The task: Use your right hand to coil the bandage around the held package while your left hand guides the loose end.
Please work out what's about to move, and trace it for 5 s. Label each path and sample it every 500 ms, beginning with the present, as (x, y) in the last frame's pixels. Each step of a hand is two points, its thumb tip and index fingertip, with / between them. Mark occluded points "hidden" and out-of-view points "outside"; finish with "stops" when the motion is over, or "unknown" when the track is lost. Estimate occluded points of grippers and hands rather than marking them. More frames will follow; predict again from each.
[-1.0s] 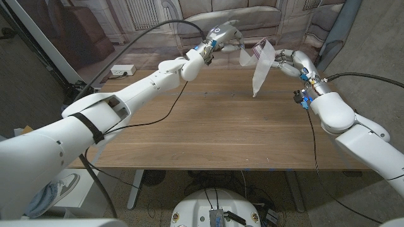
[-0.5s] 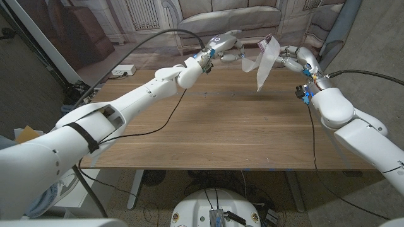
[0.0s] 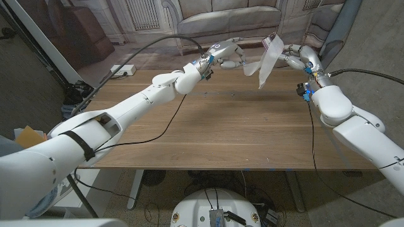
small printed package: (272, 44) (274, 45) (276, 46) (277, 48) (278, 52) (277, 55) (272, 62) (266, 66) (260, 70) (256, 76) (253, 72)
white gauze bandage: (266, 59) (267, 60) (268, 61) (269, 63) (270, 66) (270, 67) (269, 70) (265, 73) (262, 72) (260, 69) (257, 67)
left robot hand: (242, 64)/(245, 63) (242, 69)/(245, 69) (242, 75)/(245, 74) (243, 79)/(246, 79) (245, 82)/(248, 82) (246, 79)/(250, 78) (252, 69)/(257, 69) (260, 62)/(264, 62) (264, 53)/(268, 53) (267, 42)/(271, 44) (260, 44)/(264, 45)
right robot hand: (278, 56)/(278, 49) (280, 56)/(281, 49) (282, 56)/(283, 49) (283, 57)/(284, 51) (283, 60)/(285, 55) (282, 64)/(284, 59) (276, 69)/(279, 64) (271, 74)/(273, 68) (266, 78)/(268, 72) (262, 83)/(265, 76) (258, 81)/(262, 71)

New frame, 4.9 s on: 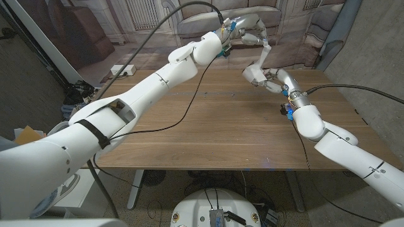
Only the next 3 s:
small printed package: (254, 74) (251, 63) (254, 57) (259, 53) (264, 51) (268, 51) (271, 51)
white gauze bandage: (258, 68) (253, 61) (255, 56) (260, 53) (264, 52) (268, 52) (271, 53)
left robot hand: (263, 43)/(266, 44) (250, 49)/(255, 50) (248, 51)/(253, 50) (248, 54)/(253, 52) (250, 58)/(255, 56) (251, 61)/(255, 60) (250, 62)/(254, 62)
right robot hand: (259, 83)/(263, 73) (254, 75)/(262, 63) (256, 71)/(265, 58) (259, 67)/(269, 54) (264, 64)/(274, 52) (268, 64)/(279, 51) (271, 64)/(282, 52)

